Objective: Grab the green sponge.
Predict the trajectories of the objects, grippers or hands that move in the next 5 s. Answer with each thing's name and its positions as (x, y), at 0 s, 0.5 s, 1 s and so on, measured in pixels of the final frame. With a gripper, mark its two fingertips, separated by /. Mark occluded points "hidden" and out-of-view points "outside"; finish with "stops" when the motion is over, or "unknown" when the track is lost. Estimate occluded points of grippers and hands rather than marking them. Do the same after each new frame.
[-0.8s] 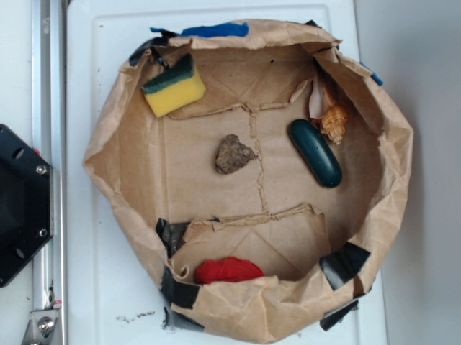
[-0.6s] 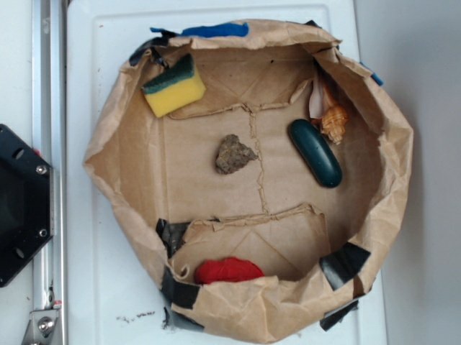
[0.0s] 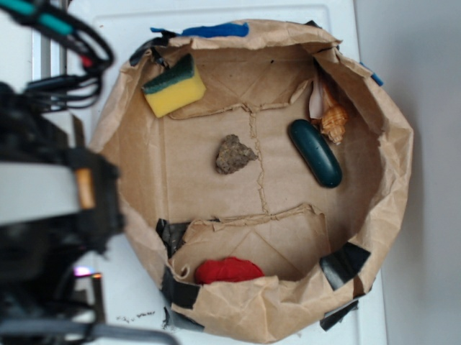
black robot gripper: (18, 252)/(0, 169) (142, 229)/(103, 147) (187, 207)/(148, 126) (213, 196)/(173, 116) (225, 193)/(186, 115) (227, 196)/(189, 121) (228, 200)/(191, 126) (230, 204)/(194, 132) (221, 192)/(186, 121) (215, 169)/(181, 99) (212, 149)/(180, 80)

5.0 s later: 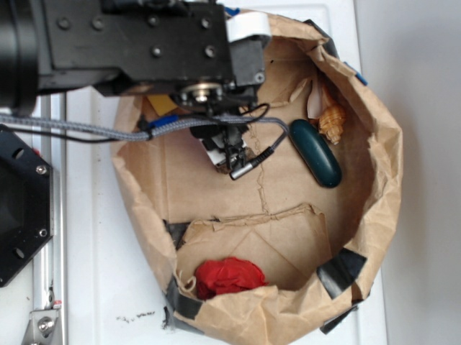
green and yellow sponge: (174, 86) (174, 86) (174, 86) hidden hidden hidden hidden hidden (185, 93) (176, 106) (189, 133)
black robot gripper: (212, 149)/(180, 80) (207, 147)/(174, 78) (197, 147)/(164, 79) (191, 138)/(159, 72) (189, 133)/(158, 68) (194, 131)/(167, 73) (198, 128)/(175, 77) (199, 121)/(178, 78) (196, 111)/(179, 76) (186, 125)/(169, 88) (199, 153)/(180, 114)

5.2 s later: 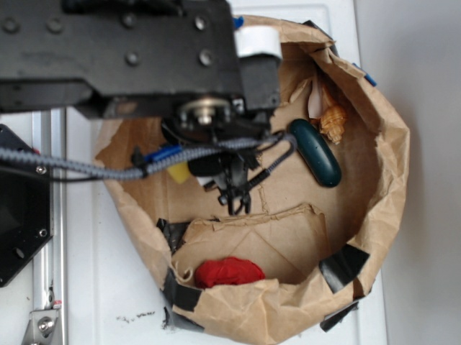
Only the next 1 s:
green and yellow sponge: (196, 144) (202, 158) (204, 161)
black robot gripper: (206, 165)/(187, 125) (213, 181)/(192, 137) (215, 185)/(194, 139)

